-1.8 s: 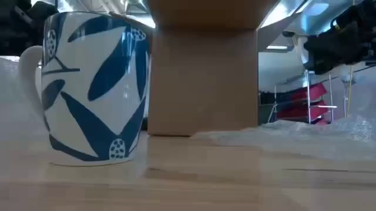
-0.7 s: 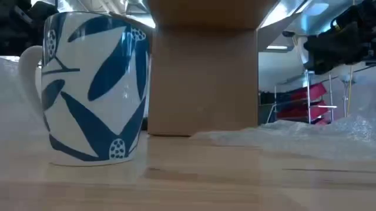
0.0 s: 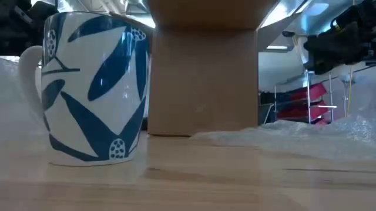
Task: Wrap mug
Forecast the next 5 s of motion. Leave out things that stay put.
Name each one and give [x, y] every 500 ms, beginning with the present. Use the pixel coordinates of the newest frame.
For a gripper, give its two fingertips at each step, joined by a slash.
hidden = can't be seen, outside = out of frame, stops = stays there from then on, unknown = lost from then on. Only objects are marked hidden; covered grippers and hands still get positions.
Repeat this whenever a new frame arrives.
white mug with blue leaf pattern: [91, 88] [91, 88] [91, 88] [91, 88] [91, 88] [91, 88] [91, 88] [91, 88] [91, 88] [107, 85] [217, 81]
clear bubble wrap sheet: [47, 105] [47, 105] [47, 105] [47, 105] [51, 106] [55, 107] [76, 110] [79, 111] stops
left gripper: [59, 62]/[53, 59] [59, 62]/[53, 59] [79, 58]/[72, 55] [99, 54]/[90, 51] [92, 67]/[85, 64] [79, 84]/[73, 81] [99, 76]/[95, 66] [99, 66]/[98, 50] [99, 64]/[99, 48] [97, 64]/[99, 46] [97, 65]/[100, 45]
right gripper: [305, 67]/[304, 46] [305, 67]/[303, 46] [305, 67]/[304, 40] [305, 67]/[305, 35] [305, 66]/[304, 31] [305, 65]/[302, 27] outside outside [134, 8]/[128, 3] [141, 80]/[144, 35] [256, 83]/[235, 44]

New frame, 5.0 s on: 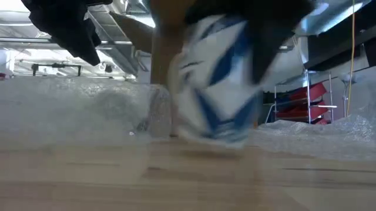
white mug with blue leaf pattern: [217, 81] [255, 91] [292, 101] [314, 107] stops
clear bubble wrap sheet: [81, 113] [81, 113] [81, 113] [81, 113] [81, 113] [82, 113] [93, 113] [96, 93] [87, 90] [84, 88] [78, 81]
left gripper: [97, 65]/[100, 45] [95, 57]/[89, 44] [93, 49]/[77, 44] [85, 60]/[68, 59] [71, 98]/[62, 96] [66, 118]/[58, 115] [74, 85]/[68, 83] outside outside outside [23, 107]/[12, 103]
right gripper: [256, 83]/[235, 44] [280, 64]/[262, 33] [303, 45]/[289, 21] [275, 37]/[269, 21] [191, 49]/[196, 40] [195, 71]/[198, 64] [195, 72]/[197, 67] [192, 54]/[193, 47] [151, 91]/[150, 83] [182, 141]/[178, 135] [161, 103]/[159, 96]

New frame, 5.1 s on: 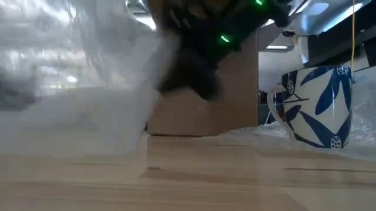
clear bubble wrap sheet: [76, 79] [100, 85] [121, 79] [161, 79] [202, 96] [186, 122] [176, 140] [173, 147] [182, 114] [179, 117] [179, 117]
left gripper: [23, 107]/[12, 103] [9, 88]/[3, 82] [30, 105]/[22, 101] [52, 118]/[43, 112] [70, 138]/[58, 123] [54, 116]/[42, 106] [41, 110]/[29, 104] [23, 111]/[12, 105] outside [41, 73]/[32, 70] [41, 73]/[32, 70]
right gripper: [156, 94]/[154, 87] [250, 90]/[239, 82] [216, 61]/[206, 54] [205, 74]/[194, 64] [232, 149]/[222, 135] [194, 105]/[186, 92] [158, 87]/[152, 76] [136, 148]/[134, 142] [211, 79]/[200, 64] outside [311, 62]/[300, 36]

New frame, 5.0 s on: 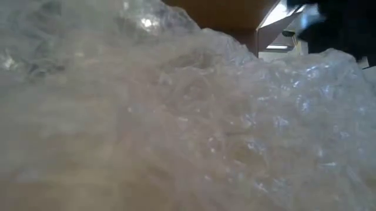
white mug with blue leaf pattern: hidden hidden [238, 21] [134, 94] hidden hidden hidden hidden hidden hidden [120, 98]
clear bubble wrap sheet: [179, 117] [176, 120] [173, 126] [173, 128] [172, 129] [172, 130] [172, 130] [172, 130] [158, 117] [141, 100] [126, 91]
left gripper: [41, 73]/[32, 70] [44, 76]/[35, 73] [53, 67]/[41, 64] [53, 67]/[41, 64] [40, 89]/[28, 86] [26, 110]/[14, 107] [23, 114]/[12, 111] [23, 114]/[12, 111] [34, 92]/[22, 90] [47, 64]/[36, 64] outside
right gripper: [311, 62]/[300, 36] [335, 97]/[305, 73] [258, 12]/[238, 0] [150, 82]/[135, 67] [148, 67]/[139, 55] [147, 53]/[142, 43] outside outside outside outside [179, 38]/[167, 29]

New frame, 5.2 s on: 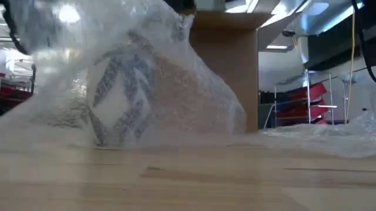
white mug with blue leaf pattern: [120, 98] [120, 98] [120, 98] [120, 98] [120, 98] [120, 98] [122, 98] [128, 98] [133, 98] [158, 98] [183, 97]
clear bubble wrap sheet: [120, 88] [120, 88] [122, 88] [123, 88] [121, 88] [118, 88] [118, 91] [120, 99] [126, 99] [152, 96] [178, 92]
left gripper: outside outside outside outside outside [73, 59]/[62, 59] [76, 53]/[60, 53] [95, 41]/[62, 52] [85, 32]/[49, 48] [85, 39]/[47, 53] [84, 46]/[45, 58]
right gripper: [179, 38]/[167, 29] [176, 40]/[167, 32] [176, 33]/[167, 26] [176, 26]/[167, 21] [175, 29]/[166, 23] [174, 32]/[165, 26] [173, 38]/[162, 34] [172, 57]/[152, 59] [168, 64]/[150, 60] [185, 59]/[167, 53] [202, 55]/[184, 47]

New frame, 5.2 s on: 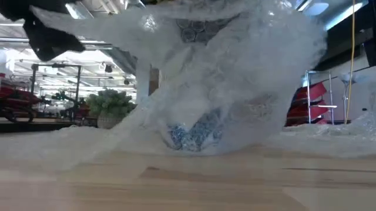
clear bubble wrap sheet: [188, 91] [196, 94] [206, 103] [197, 111] [200, 114] [205, 116] [211, 117] [204, 107] [180, 88] [170, 89] [167, 91]
left gripper: [84, 49]/[44, 60] [84, 73]/[37, 74] [84, 85]/[35, 80] [73, 76]/[32, 82] [94, 51]/[73, 64] [119, 40]/[103, 57] [143, 51]/[115, 70] [142, 49]/[114, 66] [124, 32]/[95, 45] [111, 42]/[72, 60] [97, 32]/[65, 54]
right gripper: [209, 53]/[191, 44] [213, 52]/[193, 43] [223, 50]/[197, 41] [235, 32]/[219, 9] [231, 33]/[223, 20] [231, 26]/[228, 20] [231, 12]/[227, 8] [216, 11]/[210, 6] [197, 20]/[187, 13] [196, 43]/[180, 36] [191, 50]/[170, 38]

